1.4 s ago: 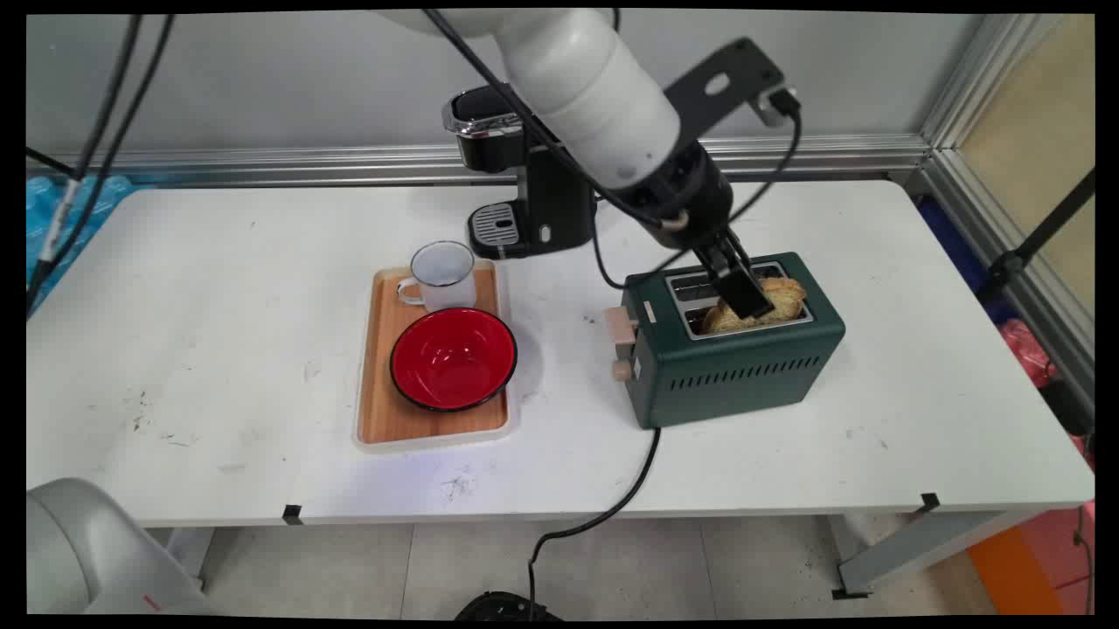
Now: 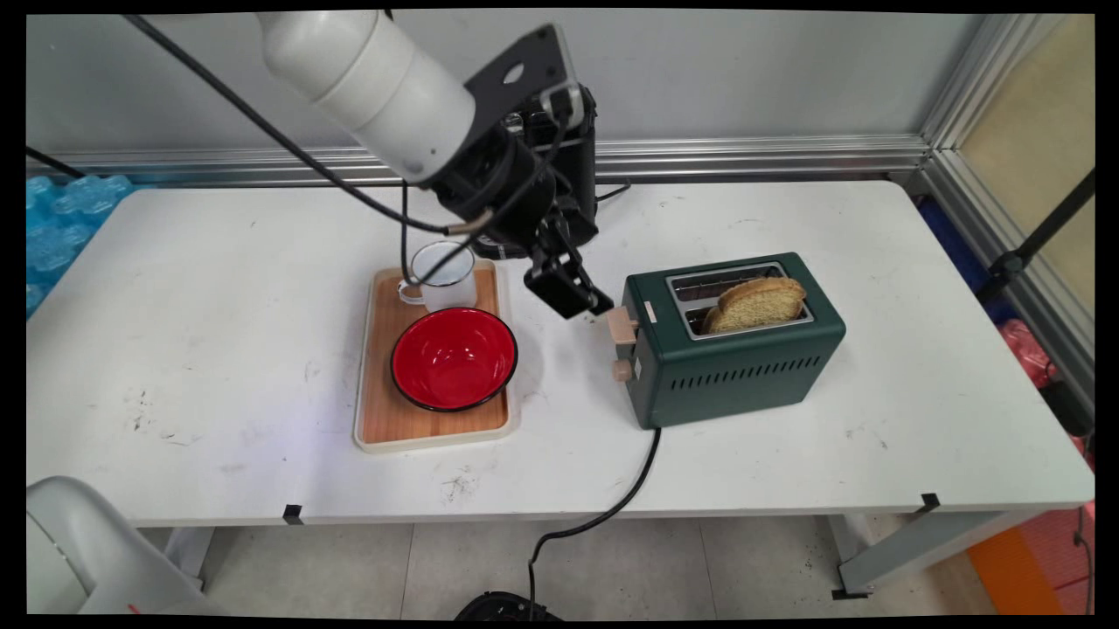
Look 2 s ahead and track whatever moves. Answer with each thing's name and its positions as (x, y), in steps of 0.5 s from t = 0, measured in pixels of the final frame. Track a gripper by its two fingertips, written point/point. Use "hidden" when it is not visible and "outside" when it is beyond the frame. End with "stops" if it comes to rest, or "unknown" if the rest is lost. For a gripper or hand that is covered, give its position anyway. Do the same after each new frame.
beige toaster lever: (619, 325) (619, 325) (620, 326) (622, 338) (622, 350)
robot gripper: (601, 313)/(603, 304) (609, 315)/(611, 306) (617, 318)/(618, 309) (624, 332)/(626, 324) (625, 346)/(626, 339)

